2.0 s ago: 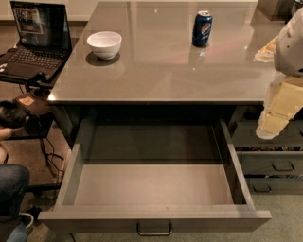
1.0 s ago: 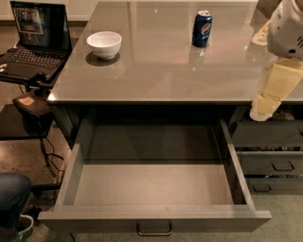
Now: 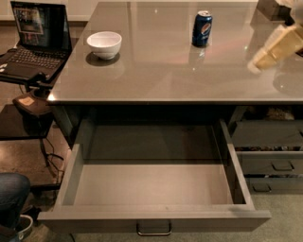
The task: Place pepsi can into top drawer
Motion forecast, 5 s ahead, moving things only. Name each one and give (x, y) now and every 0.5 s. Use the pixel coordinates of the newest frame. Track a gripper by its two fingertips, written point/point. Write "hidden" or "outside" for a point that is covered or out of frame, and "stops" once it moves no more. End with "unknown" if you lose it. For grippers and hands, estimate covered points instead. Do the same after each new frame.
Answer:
robot gripper with yellow fingers: (251, 69)/(274, 0) (243, 59)/(273, 0) (231, 55)/(263, 0) (213, 46)/(253, 0) (196, 37)/(243, 0) (192, 35)/(242, 0) (187, 34)/(238, 0) (188, 32)/(239, 0) (189, 27)/(243, 1) (188, 25)/(241, 6) (181, 30)/(230, 15)

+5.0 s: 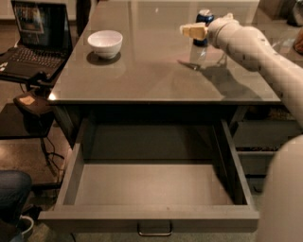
blue pepsi can: (202, 29) (202, 29) (202, 29) (202, 29) (202, 29) (200, 29) (195, 28) (196, 29) (218, 29) (243, 31) (266, 35)
robot gripper with yellow fingers: (181, 30)/(230, 15) (186, 27)/(236, 13) (180, 26)/(228, 13) (173, 26)/(219, 14) (176, 25)/(218, 14) (180, 23)/(213, 14) (187, 21)/(206, 15) (188, 22)/(207, 15) (208, 23)/(226, 13) (232, 24)/(249, 13) (253, 26)/(270, 15)

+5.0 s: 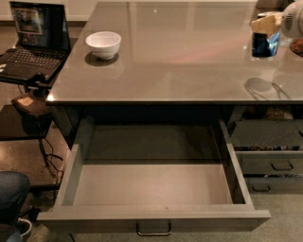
blue pepsi can: (266, 35) (267, 39) (272, 43) (280, 47) (288, 51) (279, 65) (270, 73) (254, 98) (239, 122) (231, 130) (217, 140)
robot gripper with yellow fingers: (253, 26)/(270, 15) (254, 30)/(271, 19) (260, 33)/(278, 22) (268, 35)/(287, 25) (277, 38)/(297, 28) (266, 53)/(288, 42) (256, 63)/(280, 53) (241, 88)/(269, 80) (227, 113)/(258, 107) (219, 121)/(249, 115) (205, 132)/(235, 125)

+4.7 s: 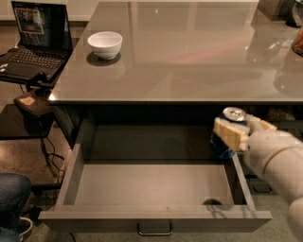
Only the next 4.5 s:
blue pepsi can: (228, 133) (211, 143) (195, 153) (176, 160) (168, 159) (167, 155) (167, 154) (167, 154) (170, 154) (172, 154)
robot gripper with yellow fingers: (216, 124)/(247, 117) (200, 136)/(229, 128) (184, 147)/(211, 139) (165, 155)/(191, 147) (157, 154)/(183, 147) (157, 150)/(182, 144) (157, 149)/(182, 143) (158, 149)/(182, 143) (160, 148)/(184, 143) (162, 147)/(187, 143)

